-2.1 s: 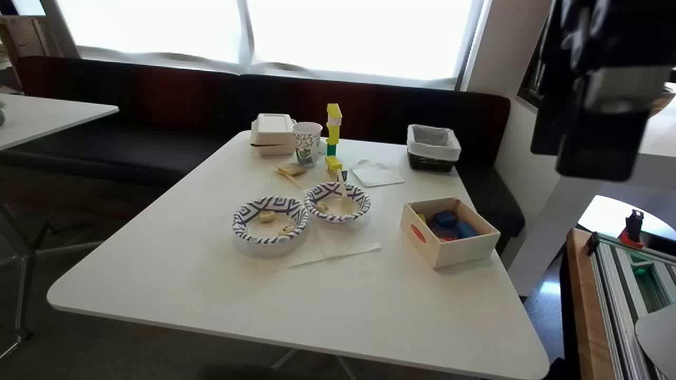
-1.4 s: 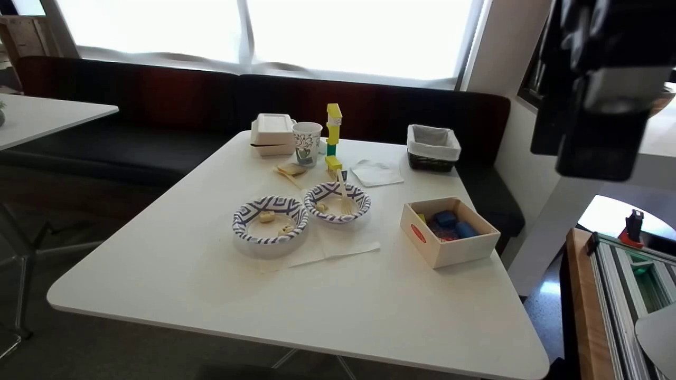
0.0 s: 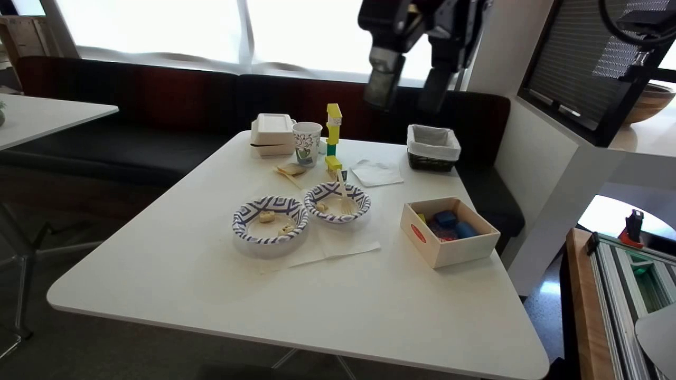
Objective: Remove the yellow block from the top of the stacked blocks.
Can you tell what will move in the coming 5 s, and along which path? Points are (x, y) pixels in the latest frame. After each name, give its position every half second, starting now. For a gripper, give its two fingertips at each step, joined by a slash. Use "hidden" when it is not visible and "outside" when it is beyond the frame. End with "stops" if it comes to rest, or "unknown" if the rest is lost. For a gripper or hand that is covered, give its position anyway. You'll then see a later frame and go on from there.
gripper: (429, 111)/(384, 109) (371, 78)/(320, 72) (357, 77)/(308, 70) (355, 74)/(308, 67) (344, 77)/(305, 74) (341, 85)/(307, 83) (346, 88)/(313, 87) (355, 92)/(323, 92) (358, 105)/(327, 105) (351, 108)/(321, 107) (347, 106)/(318, 104)

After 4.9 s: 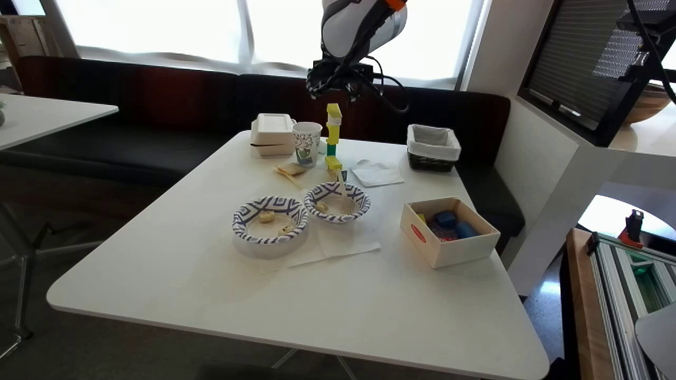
yellow block: (334, 111) (334, 111) (334, 111) (334, 109) (336, 99) (337, 93) (339, 96) (344, 107) (351, 123) (352, 136) (347, 148)
gripper: (347, 106)/(318, 105) (345, 107)/(320, 106) (342, 108)/(324, 107) (340, 108)/(326, 108) (340, 102)/(329, 102) (340, 91)/(329, 92) (341, 90)/(330, 91) (346, 106)/(336, 107) (351, 120)/(341, 121) (356, 128)/(345, 130) (349, 143)/(338, 145)

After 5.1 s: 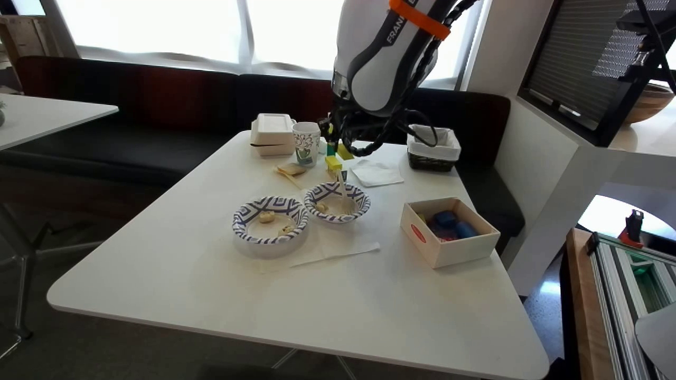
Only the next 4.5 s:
gripper: (346, 147)/(335, 149) (340, 147)/(330, 148) (340, 147)/(329, 148) (337, 151)/(327, 153) (337, 152)/(327, 154) (336, 153)/(326, 155) (341, 151)/(321, 154) (347, 136)/(317, 141) (374, 124)/(341, 130) (384, 118)/(351, 125)

